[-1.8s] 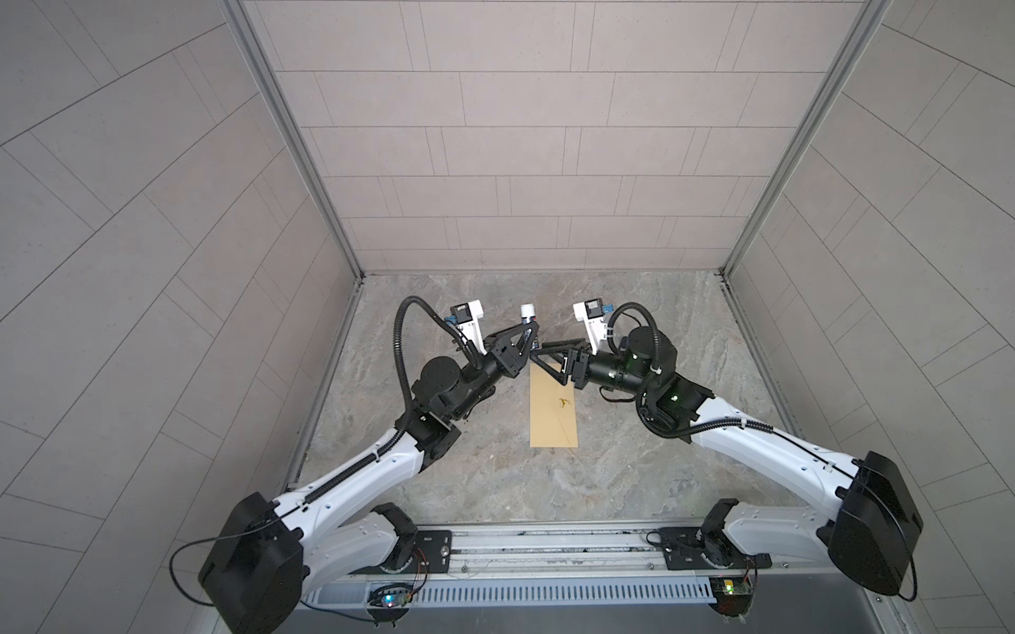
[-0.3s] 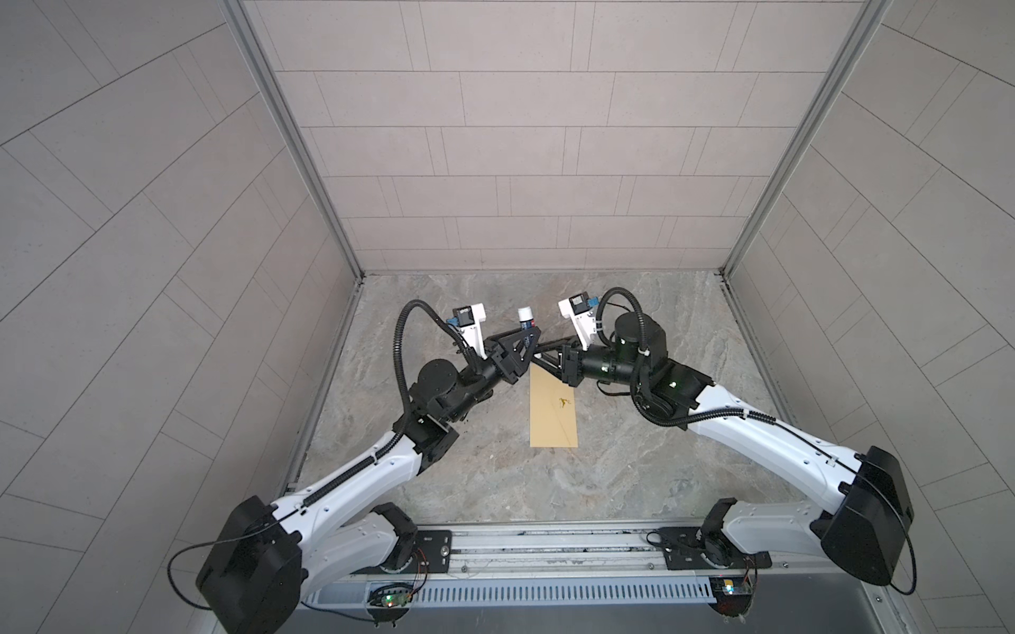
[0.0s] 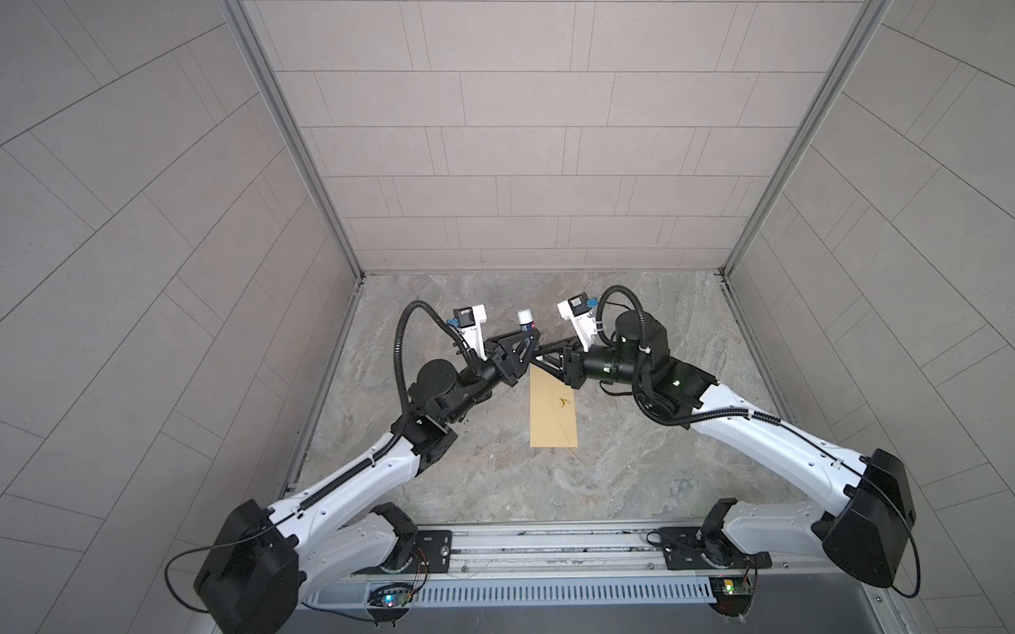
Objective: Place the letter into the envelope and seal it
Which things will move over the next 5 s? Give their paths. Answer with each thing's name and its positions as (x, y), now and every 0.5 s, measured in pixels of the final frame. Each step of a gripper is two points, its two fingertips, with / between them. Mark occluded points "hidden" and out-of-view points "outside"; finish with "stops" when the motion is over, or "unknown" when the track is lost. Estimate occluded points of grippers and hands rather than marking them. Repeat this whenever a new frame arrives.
right gripper: (531, 360)/(538, 349) (528, 366)/(536, 355) (528, 365)/(538, 352) (528, 357)/(538, 347) (525, 355)/(533, 349) (525, 355)/(534, 348) (525, 355)/(536, 347) (538, 350)/(564, 330) (532, 359)/(547, 343) (528, 360)/(540, 348) (527, 359)/(538, 351)

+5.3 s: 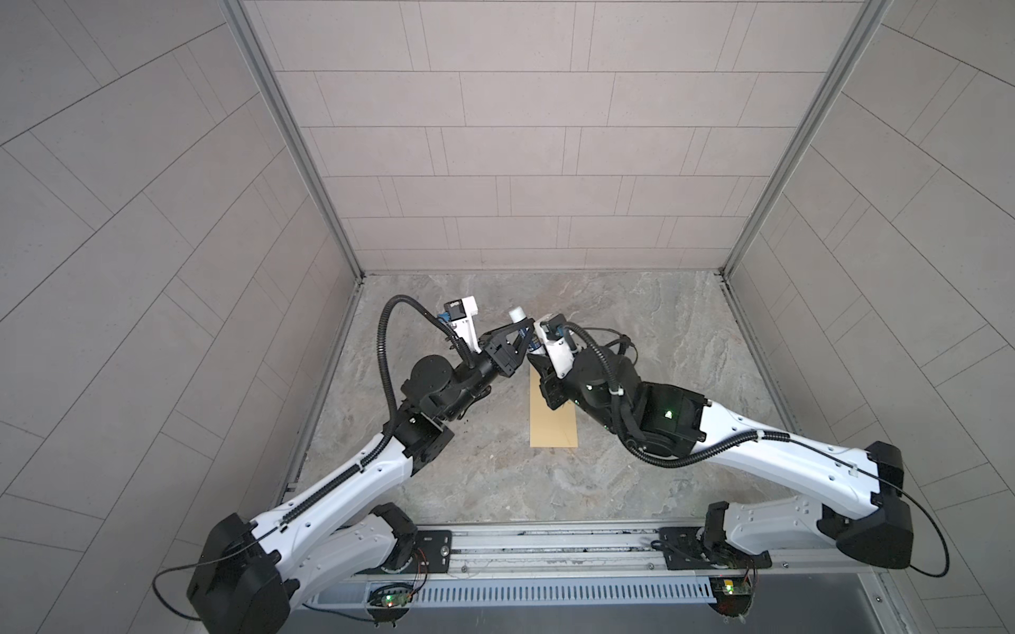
right gripper: (528, 357)/(541, 347) (535, 356)/(556, 338) (538, 355)/(559, 334) (529, 364)/(545, 349) (528, 361)/(544, 349) (531, 360)/(549, 344) (535, 361)/(556, 339) (534, 364)/(554, 342) (530, 363)/(545, 350) (531, 358)/(542, 348) (546, 355)/(566, 339)

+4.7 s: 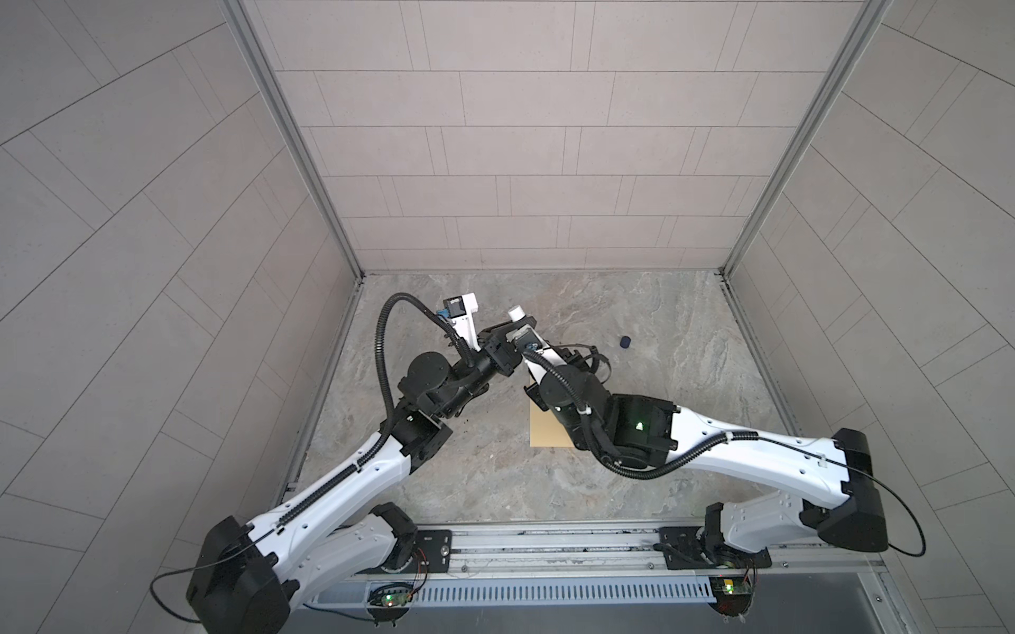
blue and white glue stick: (527, 330) (525, 340) (525, 354) (525, 364) stops
left gripper: (536, 323)/(528, 317) (537, 336)/(521, 330) (537, 353)/(519, 346) (537, 364)/(522, 357) stops
right gripper: (531, 355)/(542, 346) (555, 355)/(582, 335) (563, 360)/(587, 336) (543, 371)/(560, 346) (526, 367)/(539, 346) (528, 357)/(538, 347) (529, 353)/(538, 345) (542, 344)/(560, 333) (581, 329)/(603, 318) (612, 332)/(626, 327) (614, 341)/(630, 340)

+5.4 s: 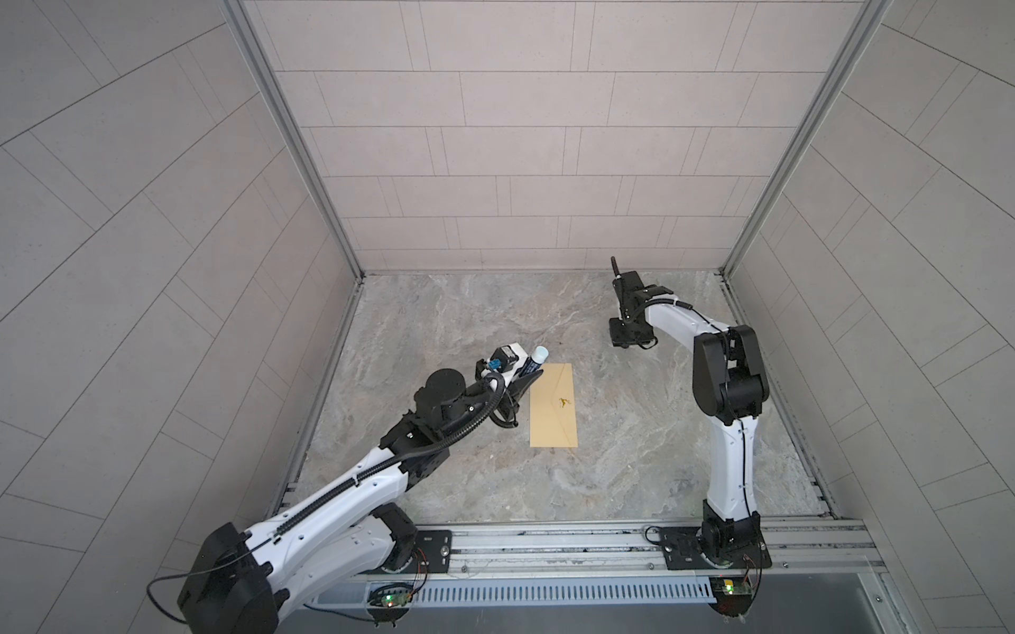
blue and white glue stick: (530, 366) (530, 366) (531, 367) (533, 369) (536, 375) (539, 380) (538, 382) (537, 385) (536, 390) (529, 398) (527, 383)
dark blue glue cap: (625, 342) (623, 342) (622, 334) (622, 313) (601, 331) (570, 358) (562, 366) (557, 373) (551, 381) (541, 390) (537, 370)
left gripper: (542, 369)/(528, 361) (542, 371)/(528, 361) (543, 372)/(529, 362) (545, 374)/(531, 364) (550, 381)/(535, 369) (554, 386)/(539, 372) (555, 389)/(539, 373) (555, 392)/(539, 376) (555, 397)/(537, 381) (546, 408)/(531, 390) (540, 390)/(526, 375)
right gripper: (614, 342)/(630, 342) (614, 341)/(626, 344) (616, 333)/(626, 334) (618, 315)/(625, 309) (598, 333)/(603, 325) (567, 361)/(571, 351) (559, 368)/(562, 360) (555, 375)/(557, 367) (550, 384)/(551, 376) (540, 393)/(543, 384) (538, 381)/(548, 365)

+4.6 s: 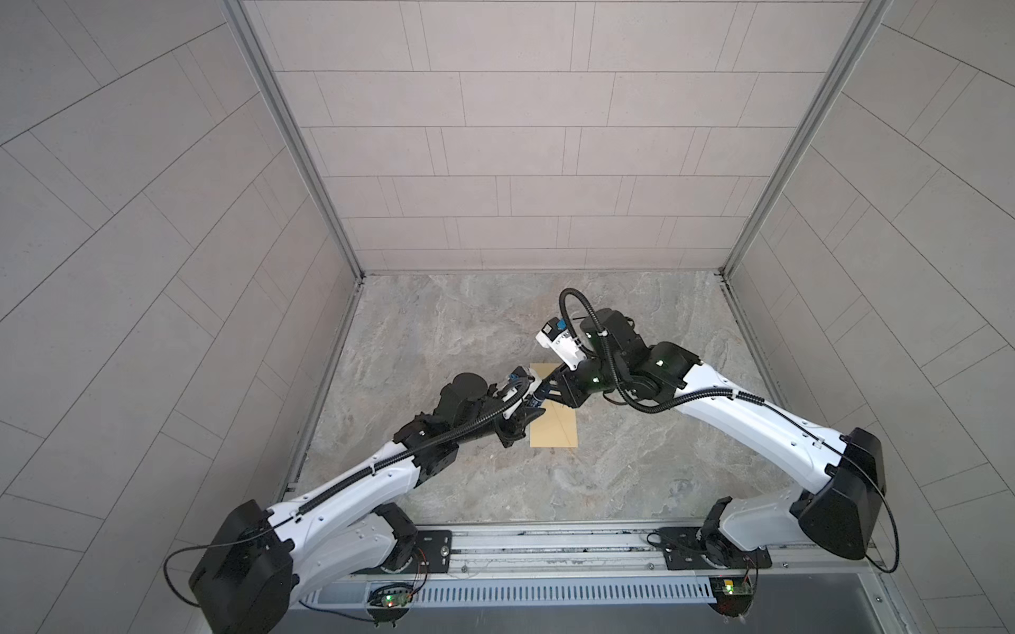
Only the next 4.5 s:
blue and white glue stick: (528, 399) (527, 379) (517, 392) (509, 406) stops
dark blue glue cap: (539, 391) (536, 365) hidden hidden hidden hidden (512, 396) stops
left gripper: (544, 411)/(530, 391) (539, 385)/(525, 371) (527, 399)/(512, 391) (517, 412)/(501, 410) (518, 415)/(498, 413) (513, 395)/(488, 392) (477, 348)/(440, 350) (433, 369)/(374, 379) (442, 365)/(386, 371) (447, 361)/(392, 366)
right gripper: (538, 395)/(541, 385) (538, 377)/(550, 360) (567, 367)/(588, 350) (595, 359)/(624, 342) (611, 362)/(641, 350) (626, 363)/(658, 356) (654, 366)/(689, 369) (655, 371)/(698, 372) (651, 365)/(694, 366) (649, 361)/(692, 363)

